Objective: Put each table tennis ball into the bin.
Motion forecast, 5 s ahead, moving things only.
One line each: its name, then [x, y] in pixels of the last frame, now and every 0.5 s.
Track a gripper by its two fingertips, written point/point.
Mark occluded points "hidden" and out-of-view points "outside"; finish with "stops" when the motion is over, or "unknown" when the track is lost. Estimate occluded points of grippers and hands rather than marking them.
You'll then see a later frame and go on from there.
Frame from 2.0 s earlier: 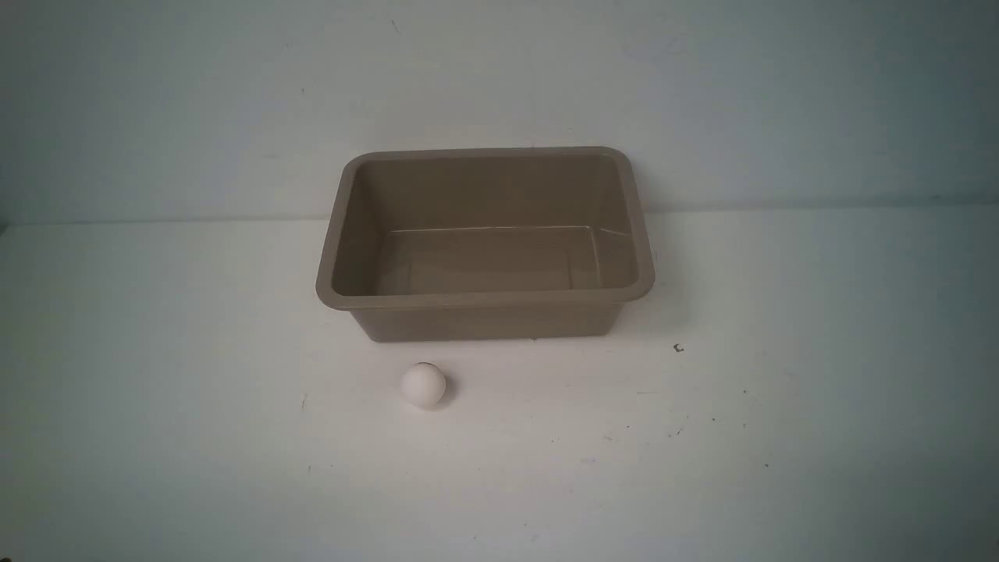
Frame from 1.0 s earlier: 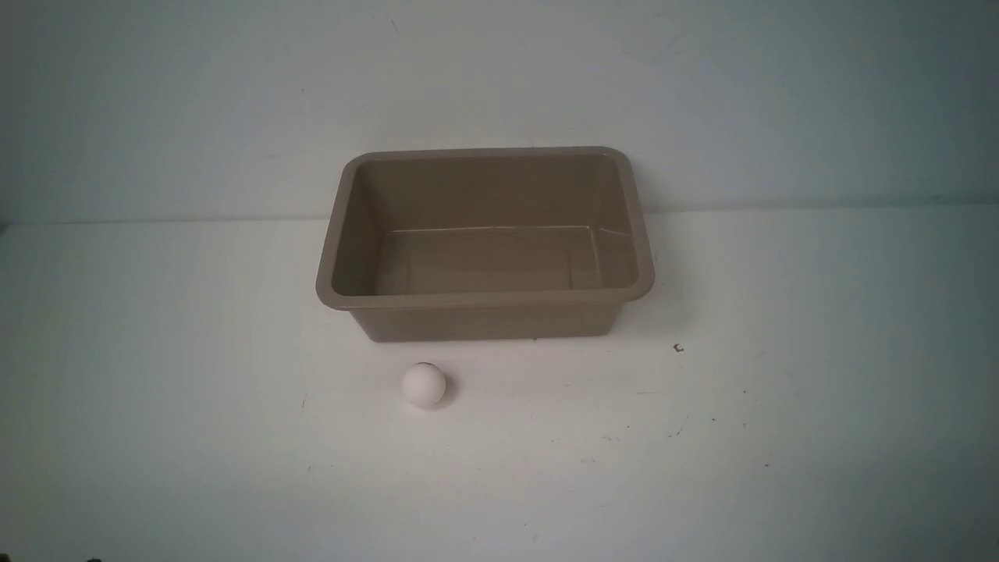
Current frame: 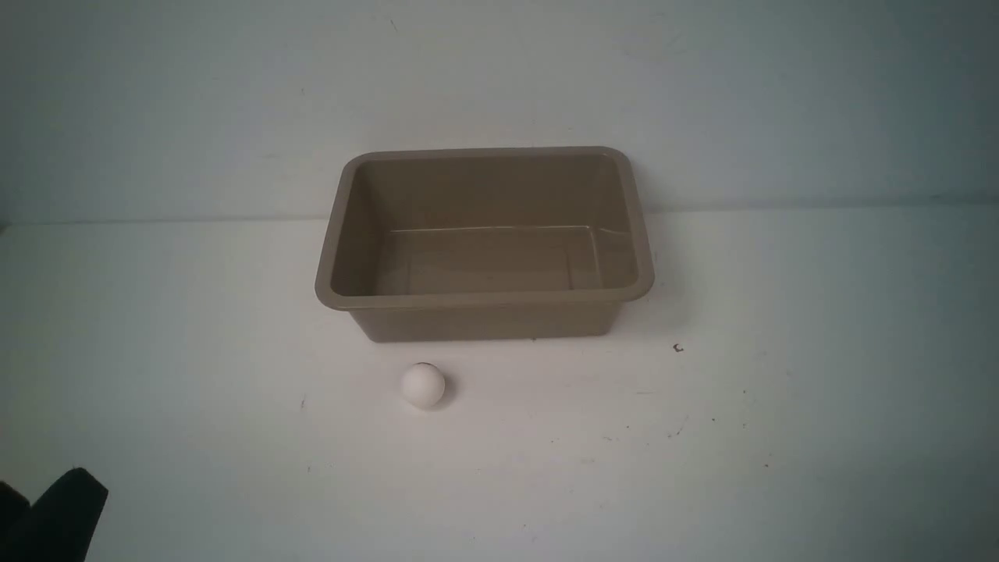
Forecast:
robot's left gripper: [24, 498]/[86, 488] [92, 420]/[170, 443] [218, 371]/[277, 388] [299, 353]/[349, 371] [330, 405]/[376, 423] [401, 401]/[447, 427] [389, 355]/[437, 377] [373, 358]/[422, 376] [390, 396]/[437, 414] [391, 390]/[444, 411] [385, 361]/[439, 382]

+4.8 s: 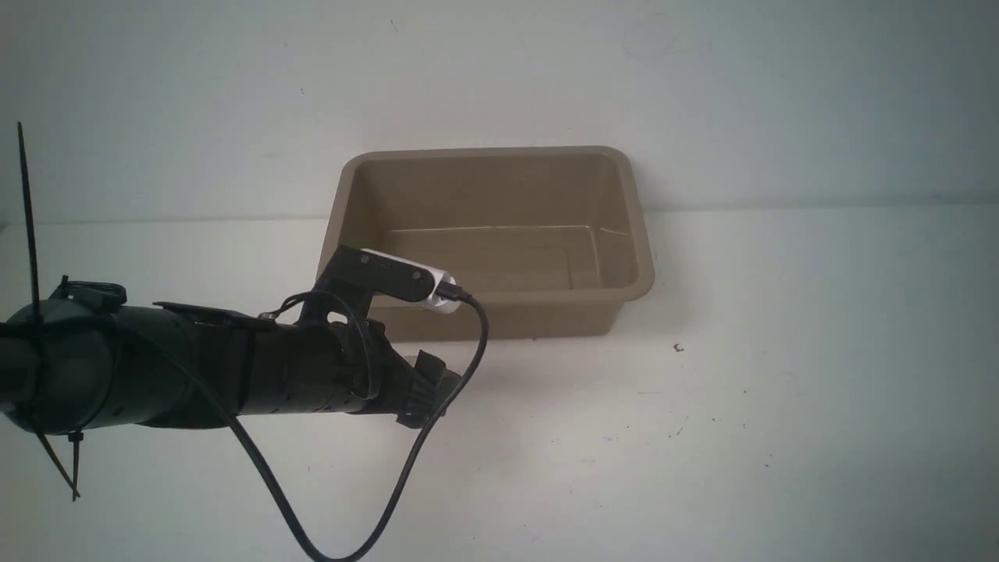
white table tennis ball: hidden hidden hidden hidden hidden [419, 378] [440, 371] [485, 354] [477, 309] [472, 284] [471, 286]
robot's left gripper: [400, 365]/[453, 385] [382, 364]/[436, 386] [388, 349]/[442, 370] [385, 352]/[438, 373] [387, 377]/[439, 396] [401, 386]/[430, 398] [423, 374]/[451, 387] [468, 363]/[496, 378] [438, 174]/[466, 194] [406, 173]/[462, 197] outside

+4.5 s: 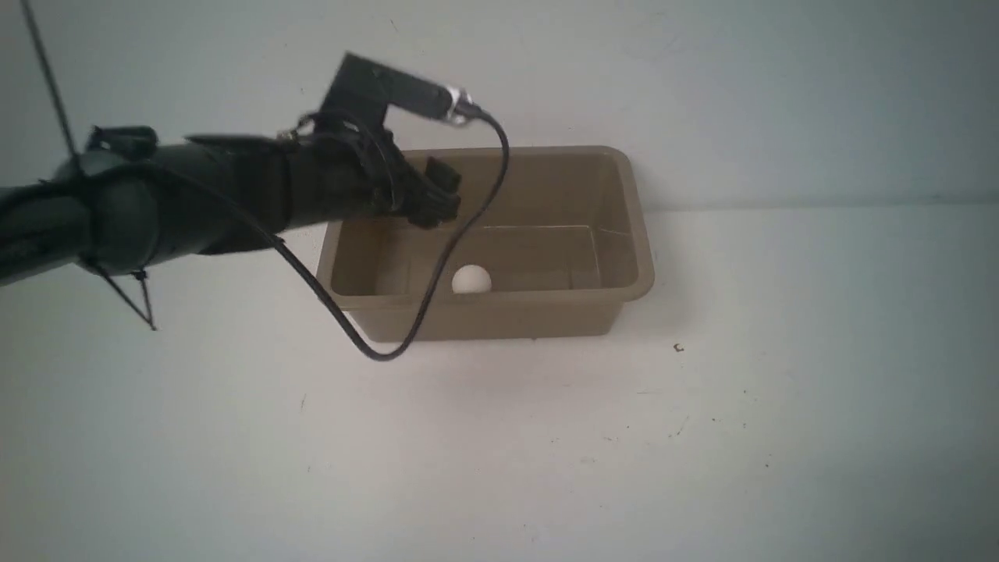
robot's left gripper: [398, 152]/[457, 175] outside outside outside/[424, 17] [224, 307]/[298, 337] outside/[72, 438] outside outside stops

